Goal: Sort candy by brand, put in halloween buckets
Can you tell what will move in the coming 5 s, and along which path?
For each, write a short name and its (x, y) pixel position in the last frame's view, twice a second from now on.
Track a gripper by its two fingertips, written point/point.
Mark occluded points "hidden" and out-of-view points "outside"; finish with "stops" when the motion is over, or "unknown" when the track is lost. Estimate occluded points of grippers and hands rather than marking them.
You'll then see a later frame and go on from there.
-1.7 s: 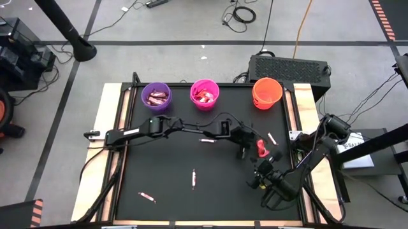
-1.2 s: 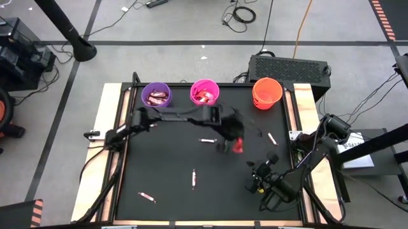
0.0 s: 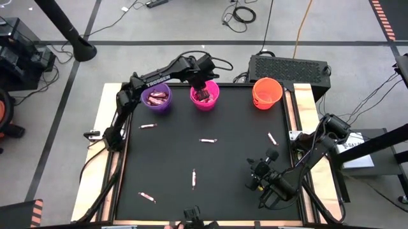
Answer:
pale pink candy roll: (208, 141) (208, 141) (208, 141) (208, 141) (208, 141) (208, 141) (211, 137) (219, 129) (224, 123) hidden hidden
left gripper: (200, 97)/(205, 94) (195, 100)/(200, 95) (181, 113)/(184, 106) (180, 139)/(181, 134) (180, 146)/(181, 142) stops
right gripper: (245, 185)/(248, 159) (243, 186)/(245, 161) (234, 183)/(236, 156) (211, 165)/(209, 146) (205, 149)/(206, 135) (206, 145)/(207, 137) (210, 139)/(211, 135) (218, 131)/(219, 127) (229, 122)/(229, 118) (242, 113)/(242, 108) (256, 104)/(256, 99)

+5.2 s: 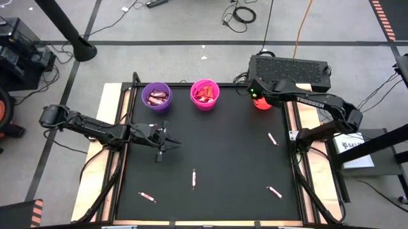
pale pink candy roll: (272, 139) (272, 139) (272, 139) hidden hidden hidden hidden hidden hidden hidden (259, 97)
right gripper: (262, 99)/(263, 94) (261, 114)/(266, 106) (266, 136)/(274, 131) (266, 136)/(272, 132) (265, 133)/(270, 129) (263, 129)/(267, 126) (262, 118)/(265, 115) (260, 106)/(264, 103) (256, 98)/(260, 93) (237, 113)/(242, 103) (204, 154)/(210, 144)

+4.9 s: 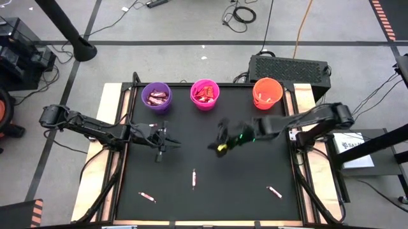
left gripper: (180, 147)/(180, 142) (180, 147)/(180, 142) (180, 147)/(180, 142) (180, 147)/(180, 142) (180, 147)/(180, 142) (180, 147)/(180, 143) (180, 147)/(180, 143) (180, 148)/(181, 144) (182, 148)/(183, 143) (179, 147)/(180, 142) (167, 142)/(168, 136)
right gripper: (208, 148)/(214, 137) (193, 170)/(200, 163) (189, 179)/(198, 177) (190, 181)/(197, 180) (191, 181)/(196, 180) (193, 173)/(197, 173) (201, 139)/(204, 137) (239, 99)/(241, 96) (260, 97)/(264, 95) (250, 105)/(257, 100) (210, 134)/(214, 128)

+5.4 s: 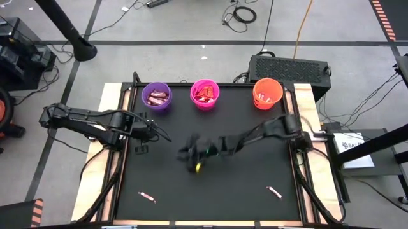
right gripper: (178, 158)/(179, 150) (156, 188)/(157, 179) (154, 199)/(155, 190) (153, 204)/(155, 196) (153, 203)/(155, 195) (152, 200)/(154, 197) (153, 198)/(154, 194) (162, 182)/(162, 179) (176, 157)/(177, 154) (204, 135)/(205, 131) (240, 114)/(242, 110)

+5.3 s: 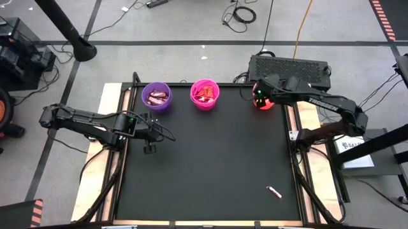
pale pink candy roll: hidden hidden hidden hidden hidden (148, 126) (148, 125) (149, 125) (149, 125) hidden (189, 166)
left gripper: (161, 137)/(162, 130) (161, 135)/(162, 127) (161, 129)/(163, 121) (158, 129)/(159, 121) (155, 130)/(156, 121) (152, 130)/(152, 121) (150, 128)/(150, 122) (150, 127)/(150, 123) (160, 137)/(161, 134) (180, 159)/(182, 156) (185, 163)/(188, 161)
right gripper: (262, 102)/(264, 97) (261, 105)/(265, 98) (259, 107)/(263, 100) (250, 121)/(252, 113) (241, 135)/(240, 126) (232, 148)/(230, 138) (229, 151)/(227, 141) (229, 152)/(227, 142) (224, 160)/(222, 149) (211, 175)/(209, 163) (201, 181)/(200, 168)

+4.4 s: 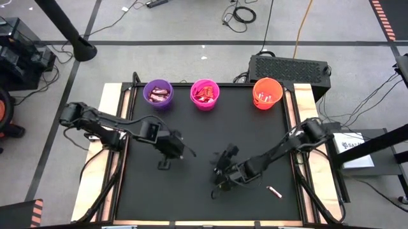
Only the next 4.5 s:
left gripper: (178, 158)/(181, 155) (186, 163)/(188, 162) (185, 163)/(187, 161) (182, 161)/(184, 159) (181, 162)/(182, 159) stops
right gripper: (213, 174)/(211, 162) (203, 181)/(201, 169) (194, 179)/(196, 168) (190, 174)/(194, 166) (189, 169)/(192, 166) (203, 152)/(205, 150) (221, 132)/(222, 129) (240, 115)/(243, 112) (259, 97)/(264, 94) (248, 100)/(252, 93)

